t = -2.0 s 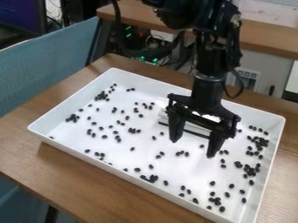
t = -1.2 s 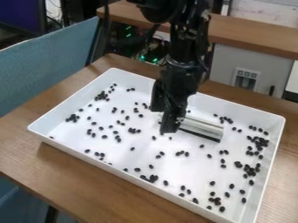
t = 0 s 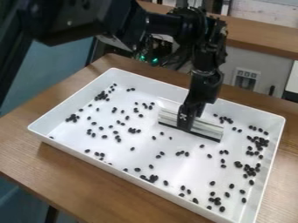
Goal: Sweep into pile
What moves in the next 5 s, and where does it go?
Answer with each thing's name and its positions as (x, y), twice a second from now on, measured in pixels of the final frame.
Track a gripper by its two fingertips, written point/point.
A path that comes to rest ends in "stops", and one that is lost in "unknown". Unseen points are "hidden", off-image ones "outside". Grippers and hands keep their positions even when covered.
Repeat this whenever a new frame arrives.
silver aluminum bar: (190, 125) (182, 117) (174, 109) (136, 104) (100, 106) (93, 113) (108, 118) (128, 123) (177, 139) (203, 142) (158, 104)
black beans: (181, 147) (181, 147) (181, 147) (181, 147) (181, 147) (181, 147) (182, 147) (184, 148) (193, 152) (201, 156) (201, 156)
black robot gripper: (193, 118)/(183, 130) (183, 112)/(175, 122) (172, 105)/(167, 114) (131, 101)/(133, 109) (91, 103)/(102, 110) (85, 111)/(97, 115) (98, 116)/(112, 122) (117, 120)/(131, 129) (165, 137)/(178, 146) (192, 139)/(204, 148) (150, 101)/(162, 109)

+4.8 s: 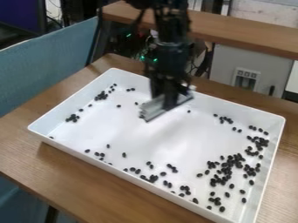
silver aluminum bar: (166, 104) (147, 102) (127, 100) (107, 99) (134, 108) (173, 119) (213, 140) (196, 129) (130, 115) (73, 109) (66, 115)
black beans: (201, 156) (201, 156) (201, 156) (201, 156) (202, 157) (204, 158) (206, 160) stops
black robot gripper: (157, 101)/(169, 110) (138, 100)/(150, 108) (119, 98)/(130, 106) (99, 96)/(111, 103) (125, 105)/(136, 113) (163, 117)/(172, 126) (202, 138)/(211, 148) (186, 125)/(195, 135) (121, 111)/(130, 121) (64, 107)/(74, 116) (56, 114)/(67, 123)

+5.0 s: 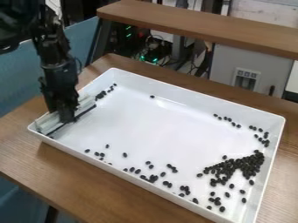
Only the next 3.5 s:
silver aluminum bar: (66, 115) (78, 122) (122, 139) (168, 149) (193, 141) (191, 130) (191, 132) (191, 133)
black beans: (208, 162) (208, 162) (209, 162) (211, 163) stops
black robot gripper: (56, 114)/(67, 123) (67, 122)/(79, 132) (111, 138)/(123, 148) (157, 148)/(170, 159) (181, 139)/(195, 149) (169, 122)/(186, 131) (153, 113)/(173, 123) (137, 105)/(160, 116)

